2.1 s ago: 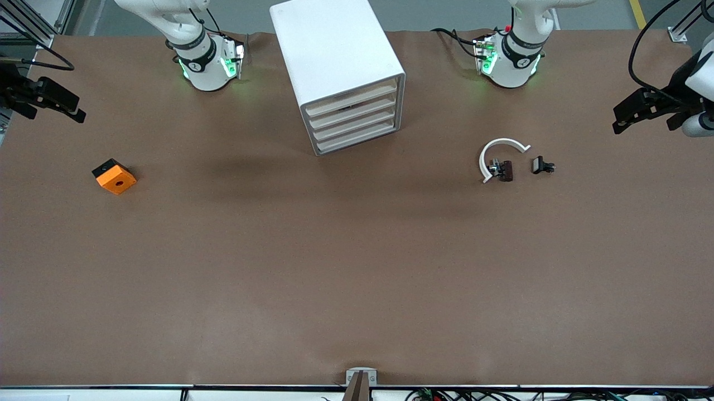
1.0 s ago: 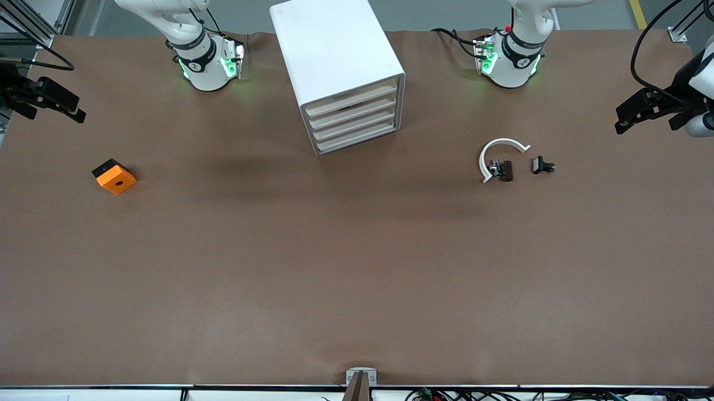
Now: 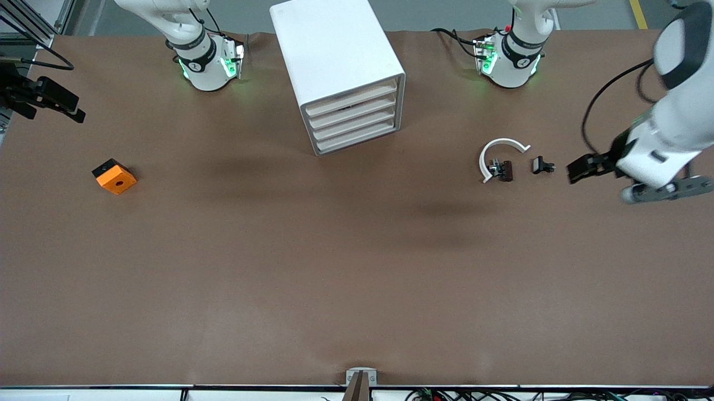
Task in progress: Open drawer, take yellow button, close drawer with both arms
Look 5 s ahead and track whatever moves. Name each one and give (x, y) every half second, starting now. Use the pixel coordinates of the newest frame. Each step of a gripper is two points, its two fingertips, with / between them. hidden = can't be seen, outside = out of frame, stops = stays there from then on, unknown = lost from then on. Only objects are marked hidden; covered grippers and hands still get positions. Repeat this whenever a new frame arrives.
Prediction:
white cabinet drawer: (339, 56) (339, 56) (339, 56) (339, 56) (339, 56) (339, 56) (339, 56) (339, 56) (339, 56) (351, 86) (361, 110)
yellow button with black body: hidden hidden hidden hidden hidden hidden hidden hidden hidden (359, 116) (366, 131)
robot's left gripper: (567, 182)/(608, 176) (479, 210)/(510, 194) (418, 209)/(436, 181) (388, 189)/(390, 158) (365, 153)/(370, 125) (356, 129)/(357, 110) (354, 116)/(354, 101) (351, 106)/(350, 97) (350, 101)/(350, 98) (360, 122)/(359, 119) (373, 150)/(373, 146)
robot's right gripper: (36, 115)/(82, 119) (38, 117)/(84, 120) (54, 126)/(99, 129) (91, 129)/(134, 133) (150, 118)/(187, 127) (180, 114)/(216, 126) (183, 116)/(218, 129) (183, 116)/(218, 129) (183, 116)/(218, 129) (201, 107)/(235, 124) (270, 91)/(299, 115)

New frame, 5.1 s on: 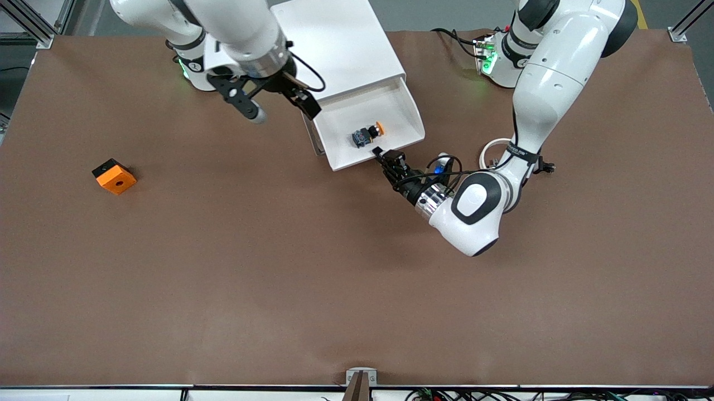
white cabinet drawer: (363, 114) (363, 116) (363, 117) (363, 117) (363, 117) (363, 117) (363, 117) (363, 117) (360, 113) (354, 98) (347, 79)
yellow button with black body: (367, 135) (368, 139) (368, 139) (368, 139) (368, 139) (369, 138) (367, 133) (360, 126) (289, 120) (199, 143) (153, 182)
robot's left gripper: (374, 152)/(374, 149) (388, 180)/(388, 163) (421, 202)/(421, 175) (451, 215)/(458, 181) (475, 221)/(494, 190) (477, 216)/(507, 195) (438, 202)/(470, 189) (413, 181)/(445, 171) (389, 165)/(420, 156) (374, 145)/(405, 137) (362, 123)/(393, 118)
robot's right gripper: (281, 91)/(310, 115) (332, 99)/(355, 125) (345, 126)/(365, 152) (346, 130)/(366, 155) (348, 131)/(368, 156) (352, 137)/(365, 152) (357, 138)/(366, 149) (346, 127)/(355, 139) (273, 119)/(288, 128) (175, 152)/(192, 157) (133, 201)/(149, 201)

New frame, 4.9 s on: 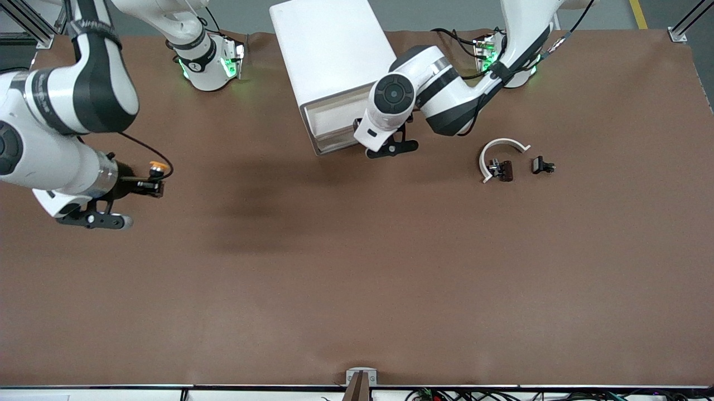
white cabinet drawer: (348, 82) (344, 71) (340, 60) stops
yellow button with black body: (155, 178) (149, 191) (144, 205) (142, 214) stops
robot's left gripper: (365, 129)/(396, 123) (357, 111)/(388, 106) (357, 108)/(388, 103) (370, 136)/(401, 126) (437, 193)/(467, 175) (519, 214)/(552, 195) (583, 206)/(625, 191) (628, 181)/(679, 170) (632, 134)/(685, 126) (618, 123)/(668, 116) (609, 126)/(658, 121)
robot's right gripper: (144, 190)/(160, 191) (134, 208)/(149, 209) (131, 216)/(145, 217) (131, 225)/(144, 225) (137, 227)/(150, 226) (136, 225)/(149, 225) (127, 225)/(157, 224) (129, 207)/(162, 209) (107, 166)/(144, 168) (87, 137)/(126, 140) (42, 112)/(88, 116)

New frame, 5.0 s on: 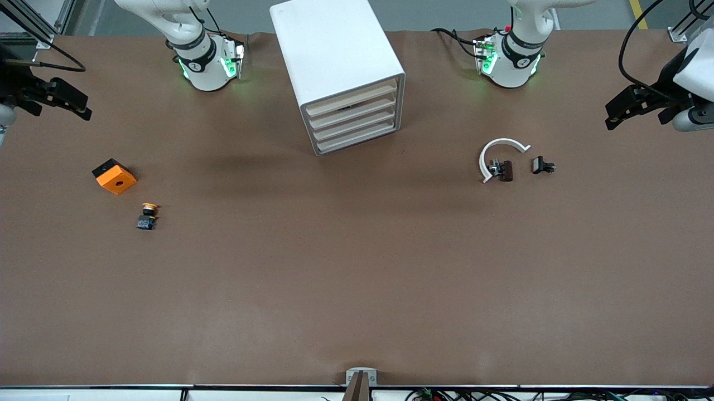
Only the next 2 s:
robot's right gripper: (42, 112)/(88, 116) (28, 109)/(76, 114) stops

